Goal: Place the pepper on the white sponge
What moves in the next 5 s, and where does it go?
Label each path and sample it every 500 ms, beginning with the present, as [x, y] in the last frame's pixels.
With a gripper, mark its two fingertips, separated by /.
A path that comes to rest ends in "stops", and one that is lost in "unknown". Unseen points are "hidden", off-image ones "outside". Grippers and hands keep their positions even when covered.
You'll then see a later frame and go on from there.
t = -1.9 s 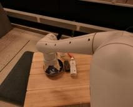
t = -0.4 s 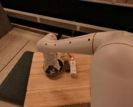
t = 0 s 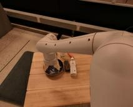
robot's right gripper: [46, 70]/[59, 69] [45, 66]/[58, 63] [52, 56]/[64, 51] [54, 58]/[65, 53] [66, 55]/[77, 51] [71, 52]/[81, 48] [74, 53]/[84, 48] [76, 52]/[85, 47] [73, 50]/[80, 46] [73, 50]/[80, 46] [70, 52]/[77, 48]

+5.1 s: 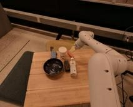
red chili pepper: [70, 55] [70, 55] [70, 55] [71, 55] [72, 55] [75, 49] [78, 41] [68, 36] [55, 39] [51, 44] [49, 46]
robot's right gripper: [70, 53]/[77, 49] [69, 54]/[75, 51] [66, 57]/[72, 53] [68, 56]/[72, 54] [71, 55]/[72, 55] [78, 51]/[79, 51] [79, 41]/[80, 40] [67, 35]/[68, 34] [55, 40]/[55, 40] [51, 46]/[52, 46] [51, 46]/[51, 46]

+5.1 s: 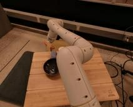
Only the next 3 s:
red chili pepper: [48, 46] [46, 49] [47, 52] [50, 54] [53, 54] [54, 54] [55, 53]
robot's right gripper: [50, 47]/[50, 46] [47, 50]/[47, 50] [48, 53]/[48, 52] [50, 56]/[50, 55] [53, 54]/[54, 53] [54, 54]/[55, 53] [53, 55]/[56, 51]

